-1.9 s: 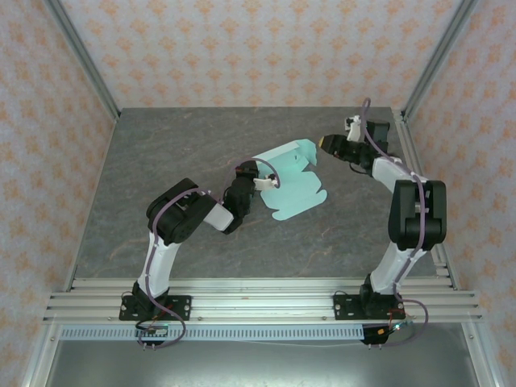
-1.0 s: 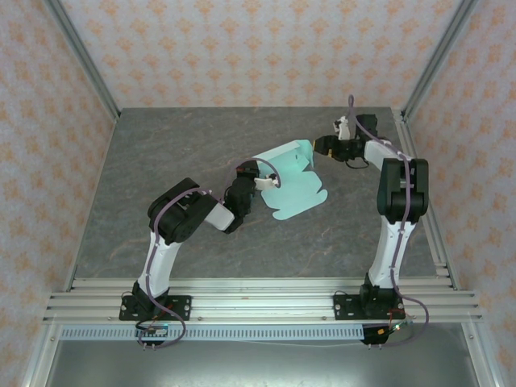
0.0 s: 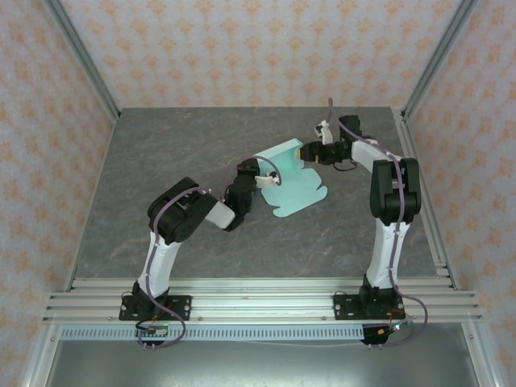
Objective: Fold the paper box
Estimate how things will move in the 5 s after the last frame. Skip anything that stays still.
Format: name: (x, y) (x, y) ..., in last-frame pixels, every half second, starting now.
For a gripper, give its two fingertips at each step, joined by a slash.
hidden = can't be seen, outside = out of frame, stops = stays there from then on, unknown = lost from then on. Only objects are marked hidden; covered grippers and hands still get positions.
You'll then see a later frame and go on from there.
mint green paper box: (286, 177) (286, 175) (287, 171) (287, 169) (282, 169) (277, 174) (276, 182) (275, 185) stops
robot's left gripper: (254, 158)/(254, 158) (252, 157)/(252, 157) (250, 154)/(250, 154) (253, 153)/(253, 153) (252, 144)/(253, 146) (237, 136)/(251, 149) (203, 137)/(228, 145) (203, 165)/(227, 169) (210, 167)/(232, 170) (212, 155)/(231, 156) (213, 162)/(233, 164)
robot's right gripper: (298, 156)/(306, 158) (296, 153)/(304, 153) (292, 145)/(300, 146) (291, 145)/(299, 145) (291, 151)/(293, 151) (292, 151)/(293, 150) (296, 156)/(298, 155) stops

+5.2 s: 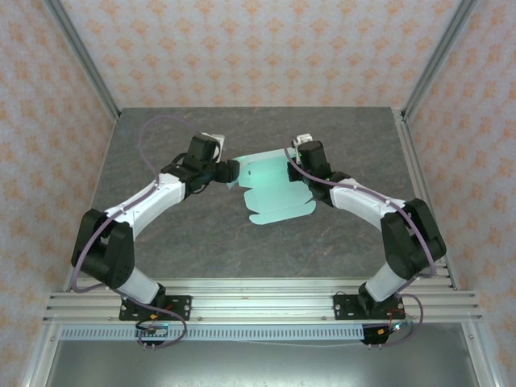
mint green paper box: (273, 185) (268, 190) (268, 185) (265, 184) (267, 186) (267, 188) (264, 189) (263, 192) stops
robot's left gripper: (214, 164)/(234, 167) (217, 161)/(237, 163) (215, 166)/(236, 169) (220, 165)/(238, 166) (230, 166)/(240, 165) (230, 174)/(236, 172) (217, 184)/(234, 181) (226, 196)/(248, 191) (229, 195)/(249, 189) (235, 188)/(254, 183) (242, 183)/(259, 180)
robot's right gripper: (295, 160)/(296, 160) (288, 163)/(290, 163) (289, 159)/(291, 159) (289, 160)/(290, 159) (289, 162)/(290, 162) (288, 166)/(289, 166) (286, 165)/(287, 165) (287, 169)/(288, 169) stops

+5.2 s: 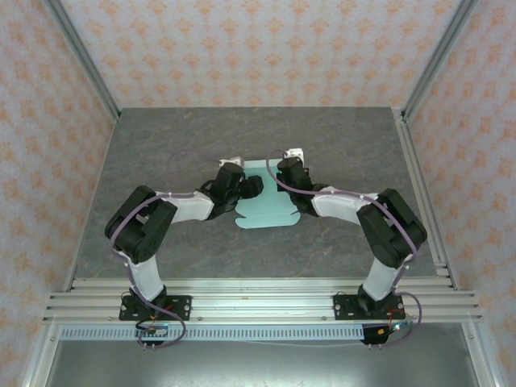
mint green paper box: (265, 193) (264, 195) (263, 196) (260, 197) (260, 198) (260, 195) (260, 193) (260, 192) (258, 191) (255, 193) (249, 196)
robot's left gripper: (243, 184)/(259, 182) (248, 186)/(262, 185) (248, 178)/(263, 179) (193, 180)/(207, 176) (199, 179)/(209, 175) (216, 182)/(225, 179) (223, 183)/(233, 181) (224, 181)/(236, 181) (225, 181)/(236, 183) (229, 175)/(239, 177) (226, 178)/(232, 180)
robot's right gripper: (288, 171)/(289, 171) (288, 173)/(289, 173) (287, 174)/(288, 174) (285, 175)/(286, 175) (283, 176)/(284, 176) (283, 174)/(284, 174) (280, 171)/(281, 171) (280, 171)/(281, 171) (280, 171)/(281, 171) (277, 171)/(278, 171) (271, 175)/(272, 175)

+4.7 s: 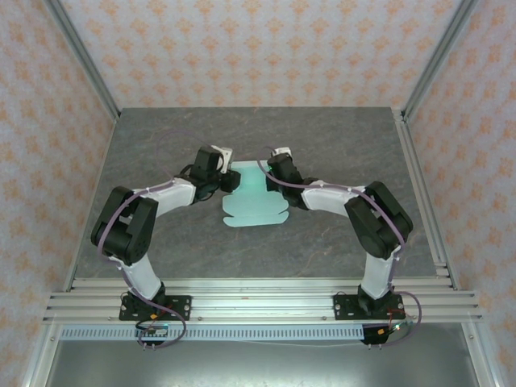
mint green paper box: (254, 193) (246, 198) (243, 199) (241, 198) (240, 197) (238, 197) (236, 196) (235, 195) (235, 194) stops
robot's left gripper: (229, 175)/(237, 177) (224, 179)/(228, 179) (221, 177)/(223, 177) (220, 176)/(225, 176) (215, 181)/(227, 183) (208, 184)/(220, 185) (215, 186)/(218, 186) (215, 185)/(216, 185) (214, 185)/(215, 185) (201, 176)/(227, 170) (188, 211)/(209, 197)
robot's right gripper: (275, 173)/(276, 172) (269, 177)/(270, 177) (267, 179)/(268, 179) (267, 179)/(268, 179) (266, 179)/(267, 179) (265, 178)/(266, 178) stops

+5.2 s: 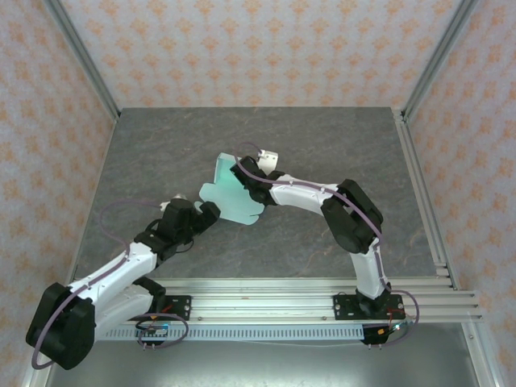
mint green paper box: (236, 190) (232, 189) (231, 185) (231, 180) (220, 164) (230, 175) (241, 193) (246, 195) stops
robot's left gripper: (196, 226)/(215, 210) (212, 214)/(220, 208) (213, 201)/(214, 201) (211, 193)/(212, 193) (207, 167)/(208, 167) (212, 165)/(213, 165) (239, 180)/(239, 180) (258, 172)/(255, 183) (233, 138)/(243, 170) (188, 175)/(213, 179) (208, 166)/(227, 176)
robot's right gripper: (262, 177)/(263, 177) (256, 177)/(257, 178) (255, 178)/(256, 178) (247, 186)/(265, 191) (252, 167)/(280, 173) (292, 156)/(320, 165) (303, 169)/(329, 180) (305, 176)/(330, 187) (306, 173)/(328, 182) (293, 187)/(316, 189) (279, 192)/(300, 191)

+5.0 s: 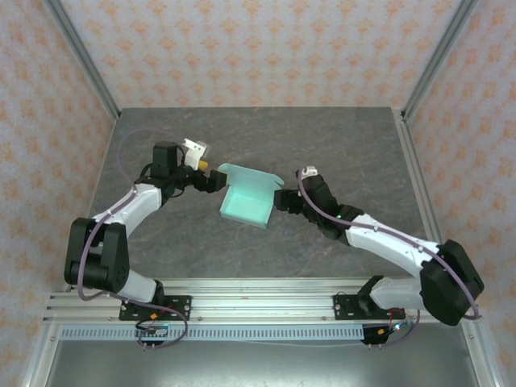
mint green paper box: (250, 195) (250, 195) (251, 194) (253, 189) (255, 182) (257, 181) (260, 181) (259, 182) (258, 187) (260, 193) (259, 193)
robot's left gripper: (208, 166)/(227, 176) (221, 169)/(238, 180) (223, 171)/(236, 177) (228, 174)/(234, 176) (234, 168)/(241, 168) (238, 170)/(240, 170) (240, 172)/(240, 172) (238, 177)/(238, 177) (238, 181)/(238, 181) (235, 197)/(240, 197) (225, 201)/(239, 202)
robot's right gripper: (279, 193)/(299, 191) (272, 189)/(288, 188) (274, 187)/(284, 186) (276, 183)/(283, 182) (278, 180)/(280, 180) (282, 176)/(282, 176) (282, 174)/(282, 174) (281, 176)/(281, 176) (281, 182)/(281, 182) (283, 192)/(283, 192) (283, 193)/(283, 193)

